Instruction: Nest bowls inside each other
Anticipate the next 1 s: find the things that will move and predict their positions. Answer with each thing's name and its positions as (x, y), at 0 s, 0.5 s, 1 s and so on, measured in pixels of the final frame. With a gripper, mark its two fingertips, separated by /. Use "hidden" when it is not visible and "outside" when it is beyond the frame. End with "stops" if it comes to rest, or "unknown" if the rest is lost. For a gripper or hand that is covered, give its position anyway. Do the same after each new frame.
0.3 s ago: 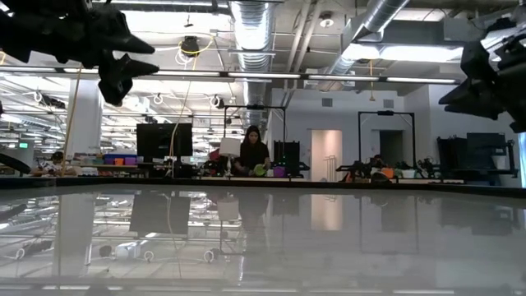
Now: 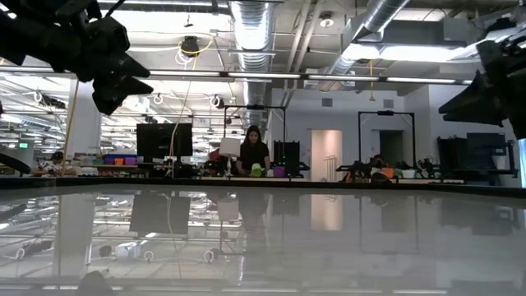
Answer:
robot's left gripper: (151, 89)/(148, 75) (142, 131)/(141, 117) (131, 158)/(133, 147)
robot's right gripper: (437, 127)/(442, 134) (454, 126)/(455, 134) (475, 120)/(471, 130)

